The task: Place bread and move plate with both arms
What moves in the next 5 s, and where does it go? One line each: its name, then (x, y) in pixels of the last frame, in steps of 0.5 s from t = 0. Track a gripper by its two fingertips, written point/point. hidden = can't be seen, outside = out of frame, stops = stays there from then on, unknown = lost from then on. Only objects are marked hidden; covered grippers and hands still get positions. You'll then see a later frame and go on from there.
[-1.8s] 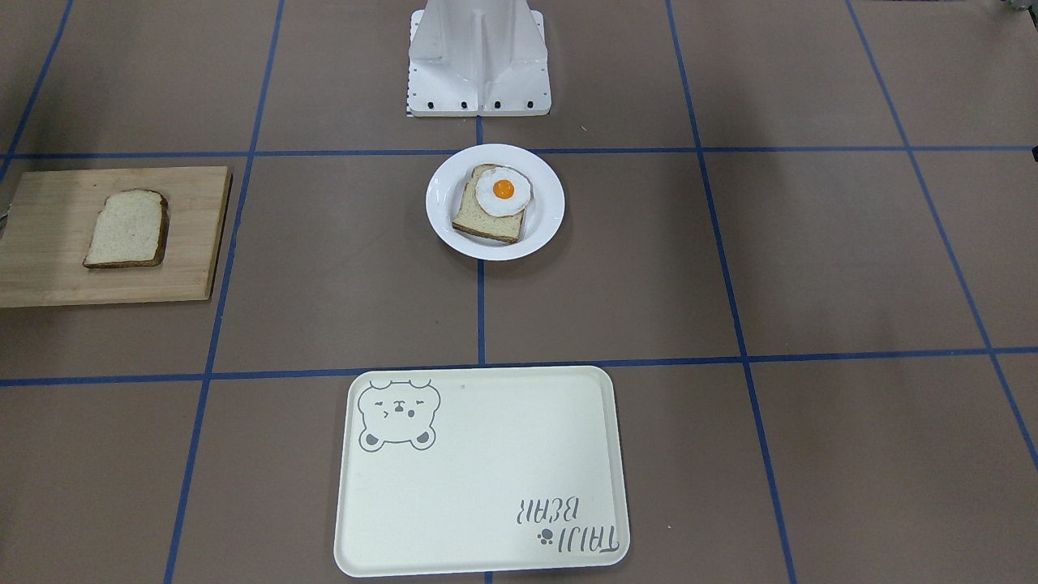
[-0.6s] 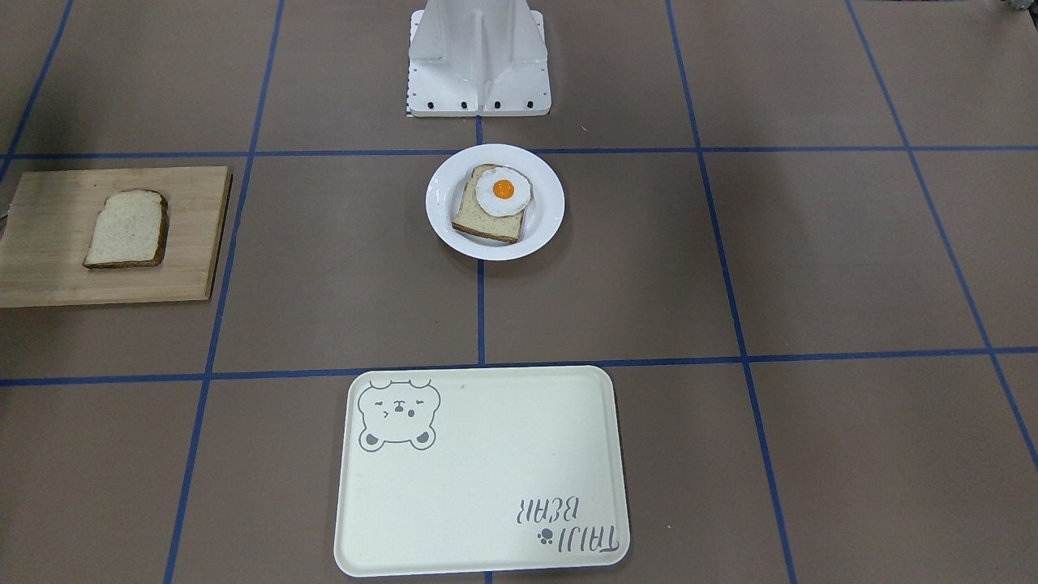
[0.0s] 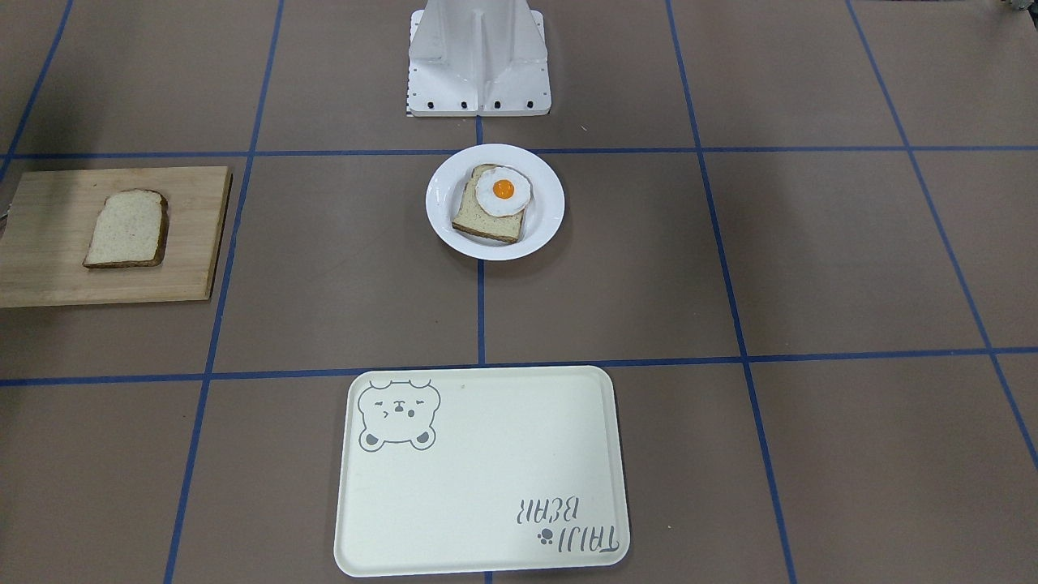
plain bread slice: (128, 229) (128, 229) (128, 229) (128, 229) (131, 226) (134, 222) (138, 219) (113, 208) (87, 197) (212, 205) (341, 214)
robot's right gripper: outside outside (84, 251)/(34, 259) (108, 255)/(75, 262) (112, 257)/(96, 260) (112, 255)/(108, 256) (106, 248)/(105, 249) (63, 226)/(62, 226) (43, 212)/(42, 212) (124, 248)/(123, 248) (297, 244)/(296, 244)

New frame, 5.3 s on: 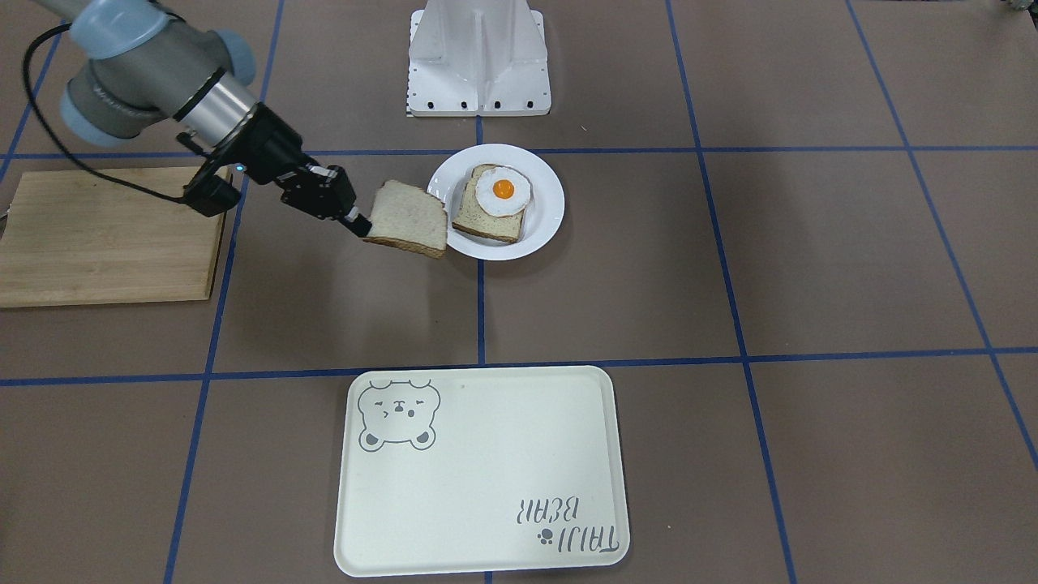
plain bread slice: (407, 219) (434, 209) (461, 199) (489, 189) stops
robot's left gripper: outside outside outside outside outside outside outside/(1022, 228) (911, 257)/(855, 235) (776, 227)/(735, 205) (668, 205)/(632, 184) (590, 204)/(557, 187)
robot's right gripper: (373, 225)/(372, 226) (458, 189)/(457, 189) (464, 196)/(463, 196) (460, 203)/(458, 203) (462, 207)/(453, 208) (439, 219)/(392, 223) (283, 276)/(215, 276) (50, 285)/outside outside outside outside

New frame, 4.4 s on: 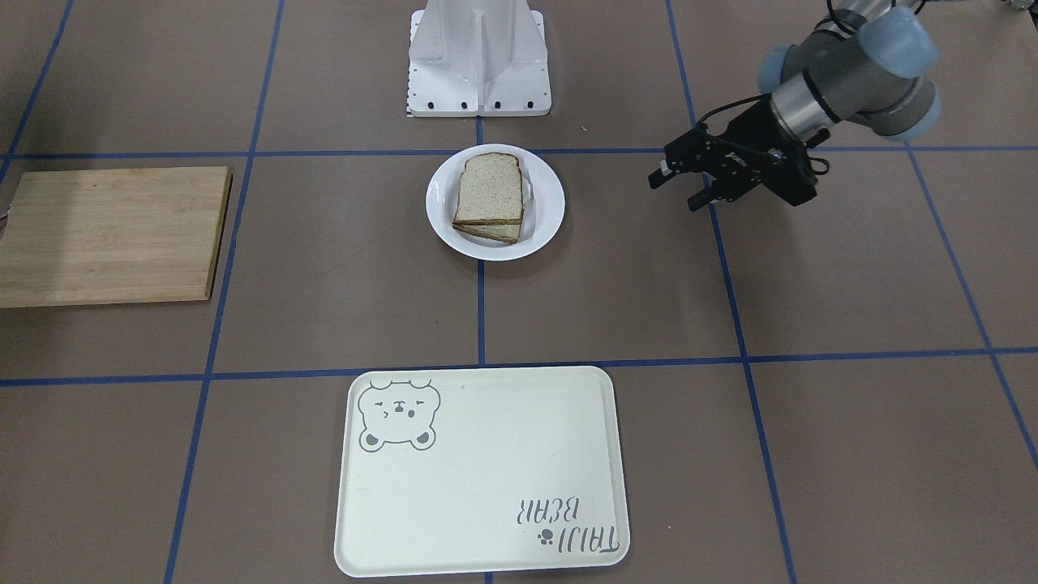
plain bread slice: (490, 190) (490, 190) (490, 190) (488, 190) (484, 190) (476, 188) (463, 184) (447, 179) (463, 269) (487, 382) (498, 464)
white round plate: (495, 201) (495, 201) (495, 201) (493, 202) (490, 202) (483, 201) (471, 197) (456, 192) (473, 278) (499, 385) (513, 463)
yellowish bread slice: (491, 204) (491, 204) (491, 204) (489, 204) (485, 204) (478, 203) (467, 199) (452, 195) (470, 282) (495, 390) (509, 468)
fried egg: (503, 191) (503, 191) (503, 191) (501, 191) (498, 191) (491, 190) (480, 185) (465, 180) (478, 262) (499, 365) (508, 440)
robot's left gripper: (685, 207)/(649, 185) (596, 205)/(562, 186) (574, 204)/(549, 191) (561, 199)/(545, 190) (546, 196)/(534, 188) (539, 193)/(537, 192) (522, 180)/(521, 179) (508, 175)/(507, 174) (515, 227)/(514, 227) (536, 355)/(536, 356) (532, 420)/(531, 421)

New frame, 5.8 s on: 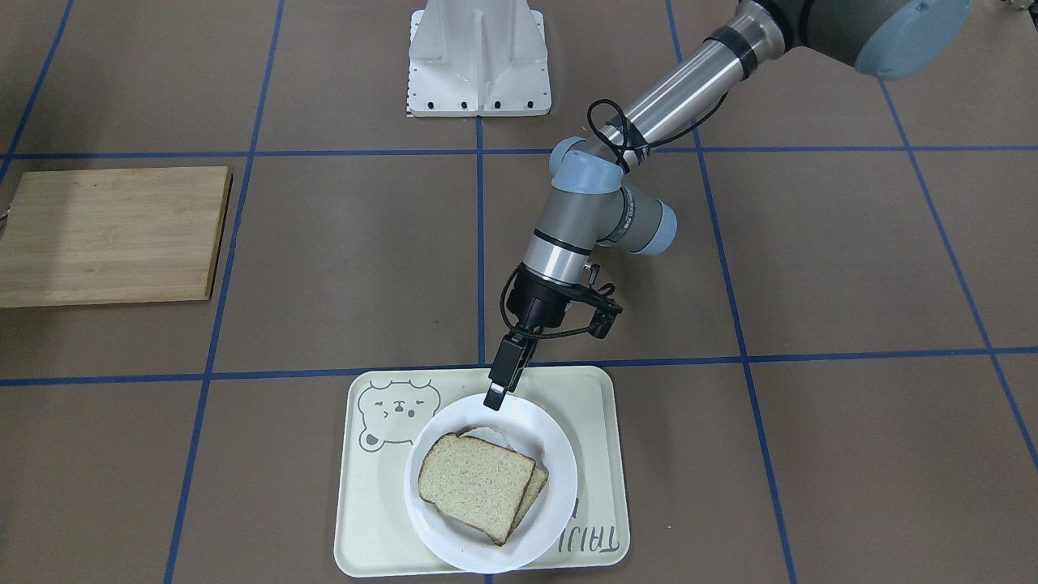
robot's left gripper: (506, 393)/(493, 408) (512, 339)/(479, 350) (544, 272)/(487, 270) (671, 277)/(607, 269) (922, 299)/(845, 282) outside/(1029, 236) outside outside outside stops

